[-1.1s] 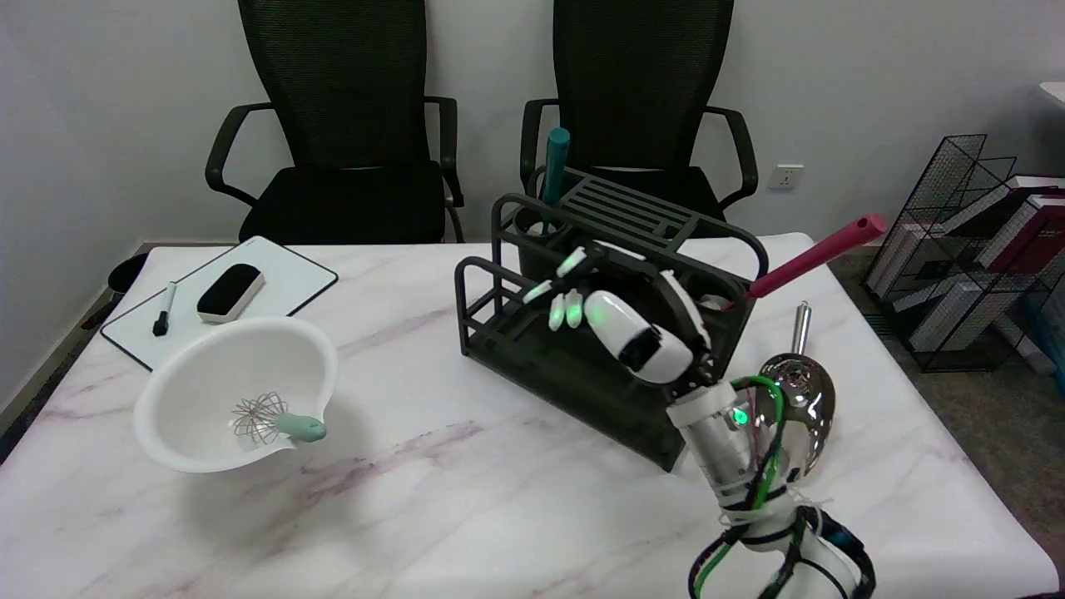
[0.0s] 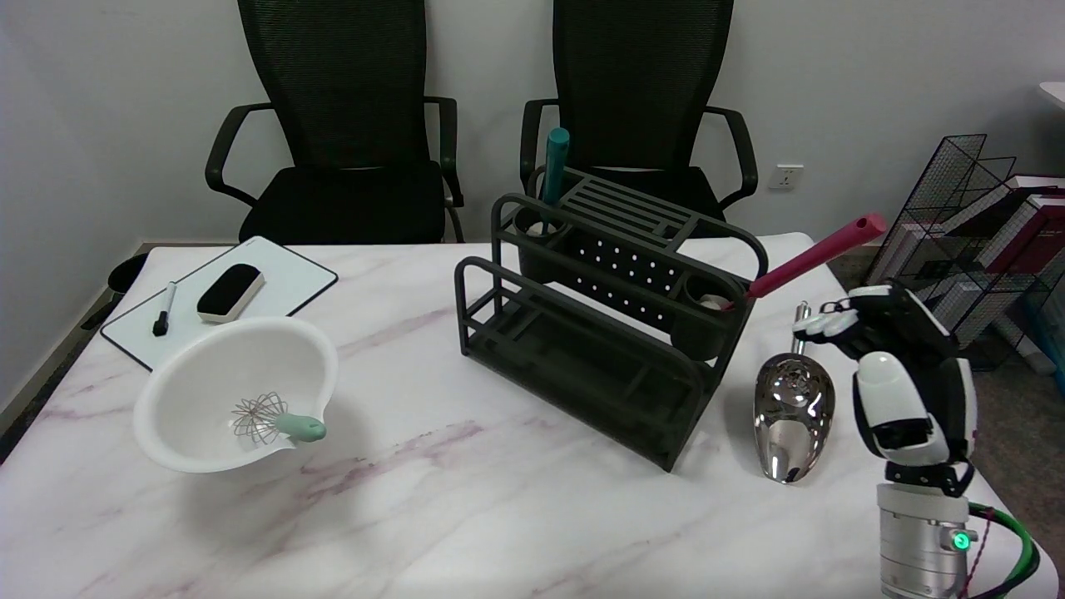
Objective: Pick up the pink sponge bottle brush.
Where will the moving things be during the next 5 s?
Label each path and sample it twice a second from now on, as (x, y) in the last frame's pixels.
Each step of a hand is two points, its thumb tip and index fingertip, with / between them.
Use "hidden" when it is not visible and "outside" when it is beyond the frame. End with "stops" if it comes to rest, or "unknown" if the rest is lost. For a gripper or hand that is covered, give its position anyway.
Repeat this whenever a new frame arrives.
five-fingered robot hand: (872, 361)/(795, 328) (907, 338)/(845, 296) (915, 318)/(874, 283) (889, 293)/(864, 253) (873, 286)/(842, 233) (858, 279)/(820, 213) (844, 267)/(802, 192) (840, 236)/(800, 171) (831, 212)/(792, 155) (803, 217)/(766, 173) (788, 218)/(762, 234)

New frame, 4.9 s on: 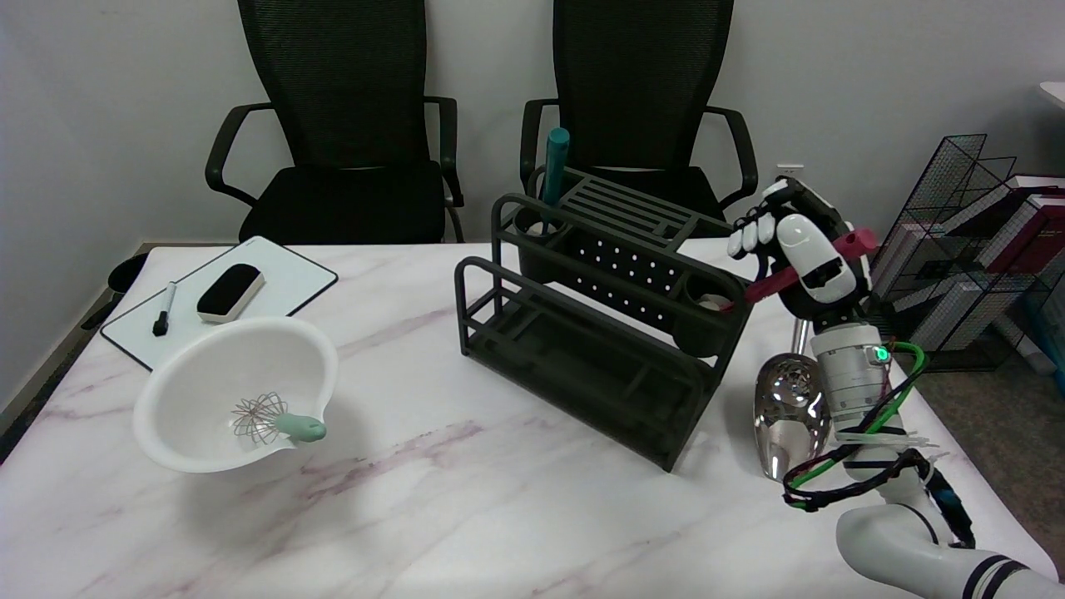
pink sponge bottle brush: (780, 281) (779, 276) (777, 272) (774, 266) (765, 255) (757, 244) (754, 237) (757, 232) (761, 214) (767, 186) (773, 160)
five-fingered robot hand: (789, 221)/(761, 233) (786, 206)/(769, 237) (783, 190)/(778, 240) (777, 176)/(783, 242) (760, 164)/(768, 235) (744, 152)/(754, 229) (737, 143)/(752, 217) (740, 133)/(761, 200) (742, 110)/(764, 181) (747, 77)/(772, 151) (763, 48)/(787, 115)

